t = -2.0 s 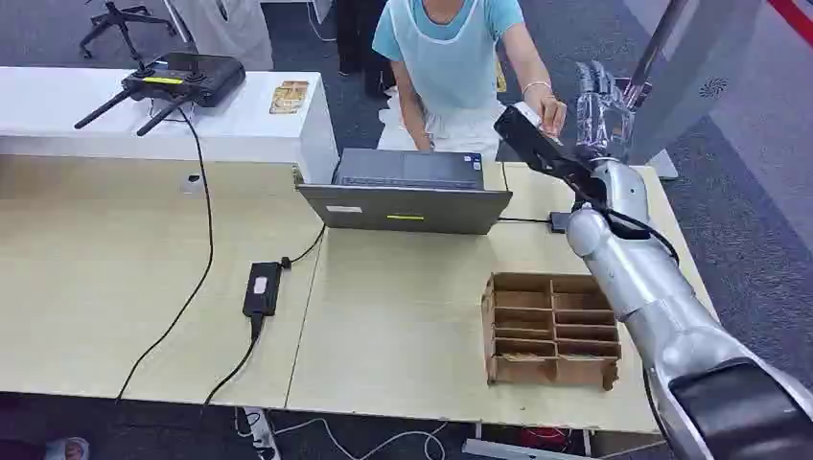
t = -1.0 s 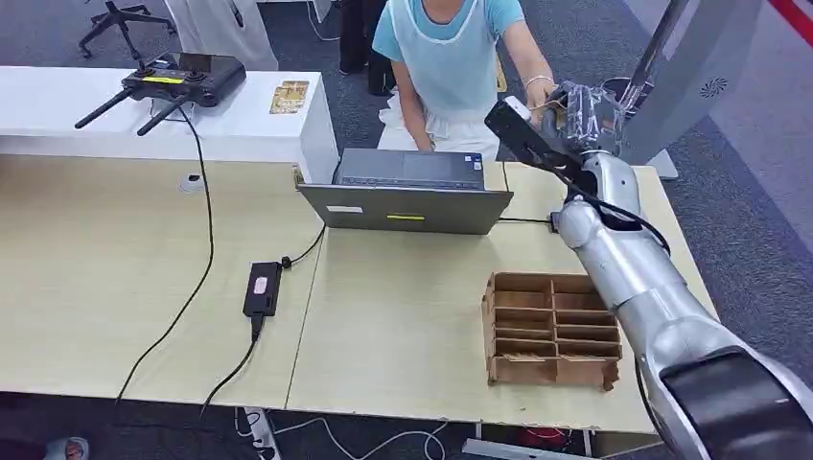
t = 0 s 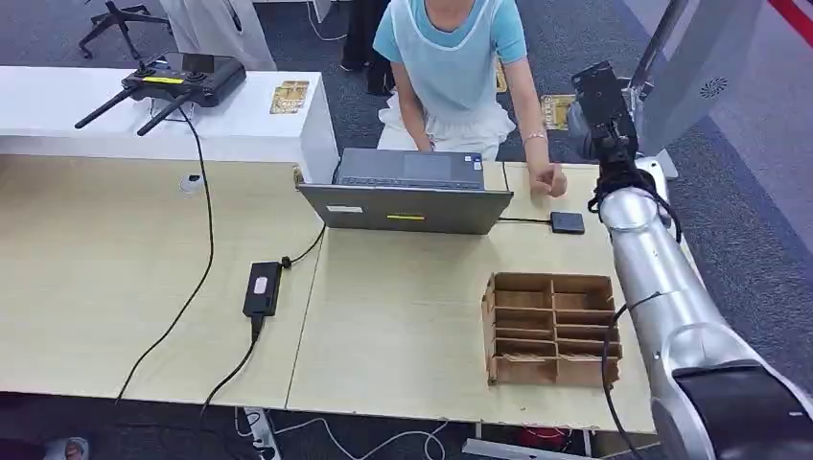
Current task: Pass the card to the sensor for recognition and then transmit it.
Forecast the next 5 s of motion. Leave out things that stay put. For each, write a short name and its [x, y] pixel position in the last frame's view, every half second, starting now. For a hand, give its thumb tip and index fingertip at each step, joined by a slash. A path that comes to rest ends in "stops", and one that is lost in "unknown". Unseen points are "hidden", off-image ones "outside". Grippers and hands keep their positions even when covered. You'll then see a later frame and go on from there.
yellow printed card: [564, 112] [581, 123] [622, 166] [667, 224] [673, 251] [673, 272] [671, 290] [670, 307] [673, 303] [677, 294] [678, 285]
robot hand: [573, 111]/[582, 102] [592, 118]/[603, 109] [642, 163]/[647, 150] [689, 220]/[692, 210] [693, 245]/[697, 235] [690, 266]/[694, 255] [688, 282]/[690, 272] [686, 299]/[687, 288] [689, 296]/[690, 284] [693, 287]/[695, 276] [694, 279]/[696, 268]
human hand on the right: [556, 169]/[549, 192] [549, 175]/[540, 193] [545, 179]/[535, 196] stops

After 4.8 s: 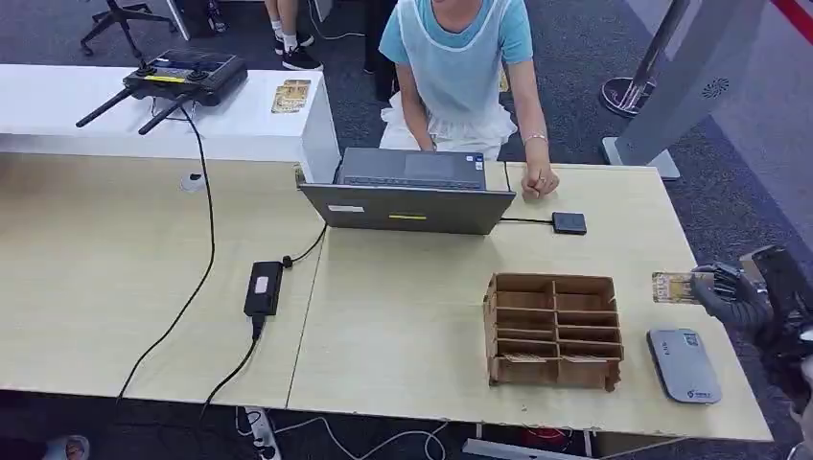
yellow printed card: [680, 288] [676, 281] [680, 291] [686, 294] [700, 308] [722, 337] [731, 374] [733, 401] [743, 405] [757, 394] [768, 388]
robot hand: [695, 282]/[697, 271] [692, 274]/[694, 264] [696, 287]/[699, 276] [703, 288]/[705, 278] [720, 305]/[722, 295] [744, 336]/[748, 325] [757, 372]/[758, 361] [758, 398]/[760, 387] [771, 405]/[774, 393] [788, 395]/[792, 385] [799, 390]/[804, 379]

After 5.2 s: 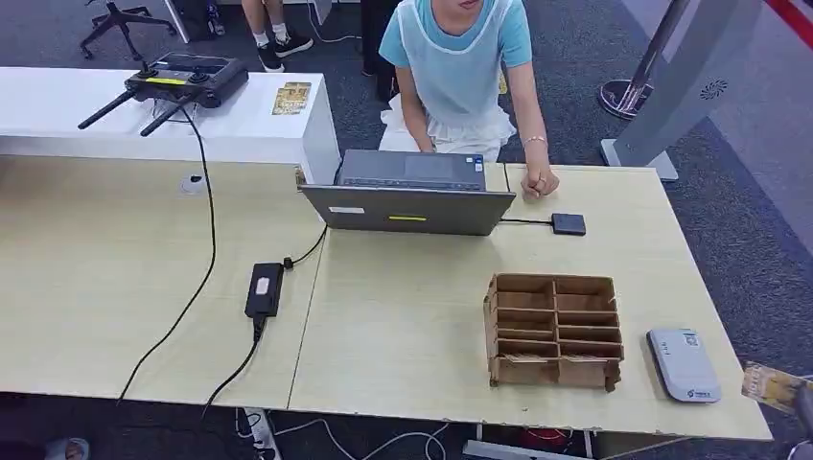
yellow printed card: [771, 388] [750, 382] [733, 368] [732, 361] [717, 355] [701, 351] [697, 350] [685, 347] [679, 322] [675, 264] [671, 205]
robot hand: [803, 390]/[808, 379] [777, 382]/[781, 372] [757, 369]/[761, 357] [755, 362]/[759, 349] [738, 355]/[742, 343] [719, 349]/[724, 338] [714, 348]/[719, 336] [702, 344]/[706, 333] [695, 317]/[699, 307] [691, 259]/[695, 248] [688, 200]/[692, 189]

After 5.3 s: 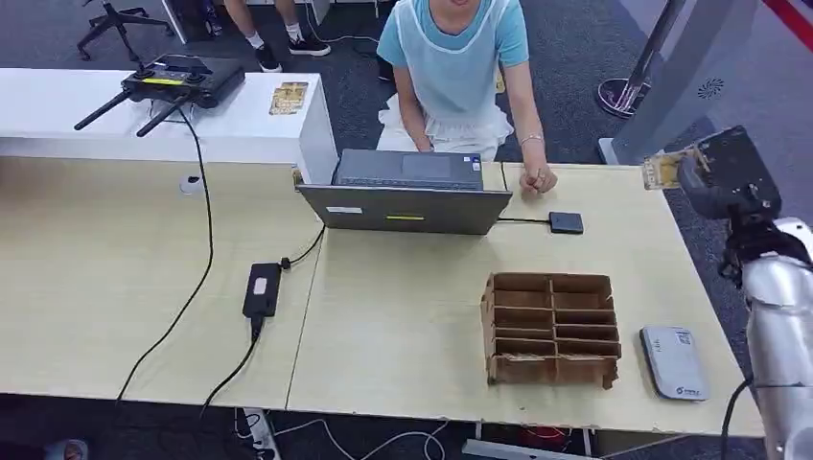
yellow printed card: [668, 170] [547, 92] [484, 81] hidden hidden [476, 89] [486, 110] [520, 149] [523, 176] stops
robot hand: [686, 165]/[690, 154] [552, 97]/[552, 76] [480, 88]/[477, 66] [465, 95]/[463, 74] [468, 102]/[474, 62] [490, 100]/[534, 18] [573, 137]/[614, 78] [685, 266]/[705, 196] [711, 373]/[770, 287] [615, 391]/[707, 308] [602, 378]/[690, 307]
human hand on the right: [539, 177]/[530, 191] [523, 158]/[523, 173] [479, 113]/[482, 127] [456, 94]/[458, 107] [460, 96]/[464, 108] [474, 90]/[474, 101] [497, 105]/[488, 117] [526, 144]/[518, 157] [529, 174]/[522, 190] [524, 170]/[520, 187] [521, 171]/[518, 188]

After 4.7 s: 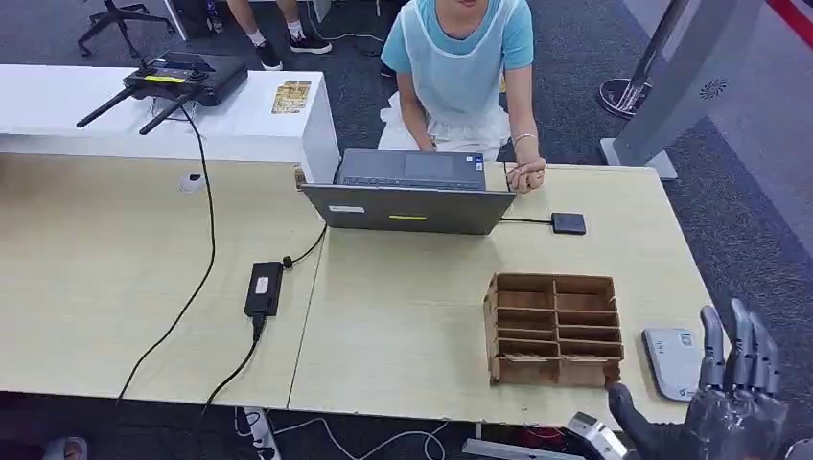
robot hand: [615, 388]/[706, 309] [593, 371]/[680, 306] [589, 374]/[657, 308] [588, 384]/[625, 314] [593, 373]/[605, 328] [595, 372]/[603, 328] [602, 377]/[618, 313] [600, 375]/[606, 327] [579, 372]/[580, 334] [573, 372]/[576, 332] [577, 372]/[584, 343]

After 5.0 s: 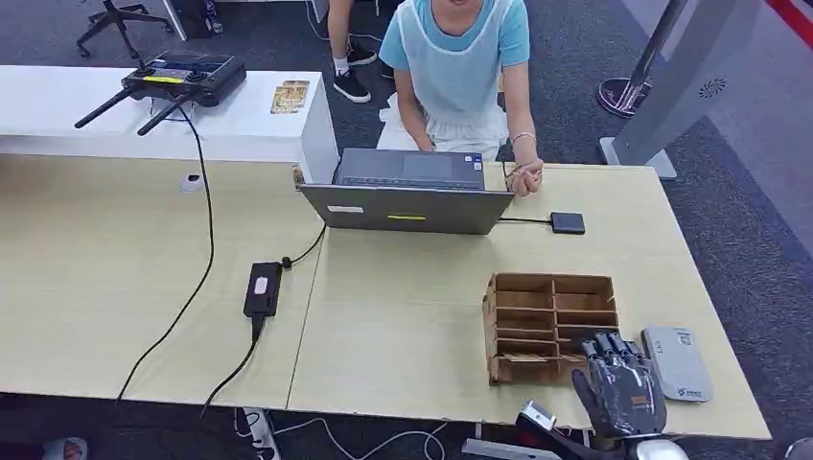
thin tan card: [583, 360] [582, 356] [581, 352] [578, 351] [581, 338] [576, 270] [544, 170] hidden hidden hidden hidden
robot hand: [577, 372]/[584, 343] [579, 363]/[583, 346] [578, 357]/[581, 343] [573, 356]/[575, 342] [583, 344]/[584, 330] [579, 274]/[581, 262] [546, 175]/[549, 161] [496, 132]/[500, 117] [444, 105]/[450, 89] [432, 102]/[439, 88] [427, 102]/[440, 47]
human hand on the right: [521, 172]/[517, 188] [521, 172]/[517, 188] [521, 172]/[517, 188] [521, 172]/[517, 188] [521, 172]/[517, 188] [521, 172]/[517, 188] [519, 172]/[515, 188] [493, 159]/[489, 175] [461, 143]/[457, 159] [442, 117]/[439, 131] [433, 116]/[431, 131]

